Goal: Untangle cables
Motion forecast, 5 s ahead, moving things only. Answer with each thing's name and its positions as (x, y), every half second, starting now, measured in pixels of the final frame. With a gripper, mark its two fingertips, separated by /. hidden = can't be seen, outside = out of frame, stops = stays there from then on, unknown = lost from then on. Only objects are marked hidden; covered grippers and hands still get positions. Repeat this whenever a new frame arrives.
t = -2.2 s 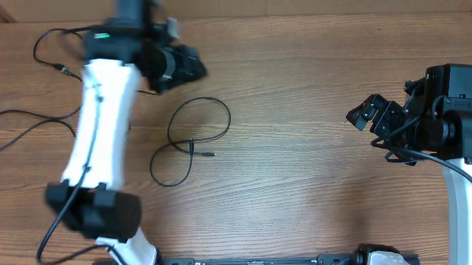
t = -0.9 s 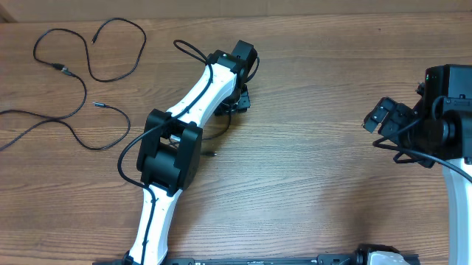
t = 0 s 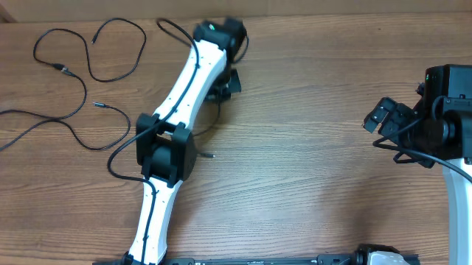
short black USB cable: (198, 131) (209, 102) (213, 110) (217, 118) (223, 125) (233, 131) (240, 135) stops
robot's left gripper: (219, 100)/(219, 100) (213, 44)/(213, 44) (199, 41)/(200, 41) (205, 52)/(205, 52) (230, 93)/(230, 93) (253, 103)/(270, 103) (275, 94)/(303, 97) (252, 97)/(287, 102) (234, 89)/(278, 96) (200, 149)/(242, 154) (225, 169)/(254, 171)

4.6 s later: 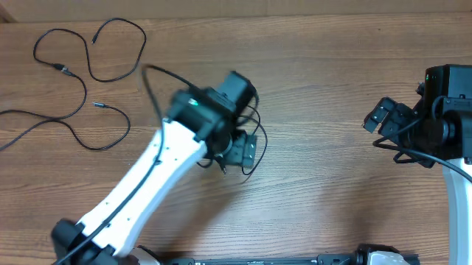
short black USB cable: (237, 136) (237, 136) (237, 136) (236, 135) (244, 130) (267, 118) (271, 136) (248, 153) (274, 138) (289, 149) (247, 166)
robot's left gripper: (204, 154)/(245, 159) (226, 171)/(254, 173) (236, 175)/(255, 173) (245, 171)/(245, 171) (262, 148)/(262, 148) (283, 90)/(283, 90) (258, 121)/(258, 121) (254, 149)/(254, 149) (268, 124)/(268, 124) (282, 145)/(282, 145) (243, 146)/(243, 146)

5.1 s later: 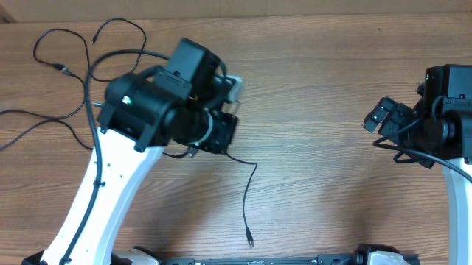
short black USB cable: (236, 169) (187, 163) (152, 160) (121, 170) (93, 188) (77, 194) (66, 196) (60, 197) stops
robot's left gripper: (230, 141)/(230, 141) (150, 121)/(150, 121) (122, 120)/(122, 120) (52, 140)/(52, 140) (14, 178)/(13, 178) outside outside outside outside (151, 95)/(185, 78) (159, 110)/(200, 103)
robot's right gripper: (370, 122)/(409, 146) (370, 122)/(409, 146) (370, 122)/(409, 146) (370, 122)/(409, 146) (370, 122)/(409, 146) (370, 122)/(409, 146) (370, 122)/(409, 146) (370, 122)/(409, 146) (370, 122)/(409, 146) (372, 121)/(411, 144) (360, 120)/(396, 144)

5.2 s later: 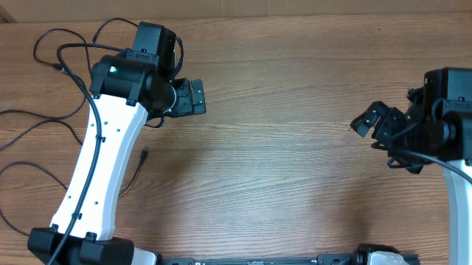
robot's right gripper: (356, 129)/(391, 153) (374, 174)/(414, 194) (373, 183)/(414, 204) (373, 185)/(416, 202) (367, 174)/(410, 184) (346, 161)/(388, 158) (330, 159)/(368, 149) (331, 152)/(369, 143) (336, 150)/(374, 146) (342, 149)/(381, 147) (341, 150)/(382, 146)

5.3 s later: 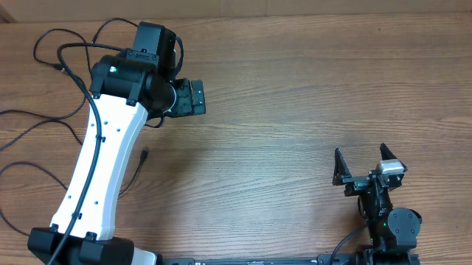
robot's left gripper: (159, 112)/(199, 105) (159, 112)/(199, 105) (159, 112)/(199, 105) (153, 114)/(195, 107) (134, 162)/(175, 152) (119, 193)/(158, 178) (128, 190)/(164, 179) (133, 163)/(171, 162) (126, 153)/(167, 155) (128, 150)/(168, 152) (127, 156)/(166, 155)

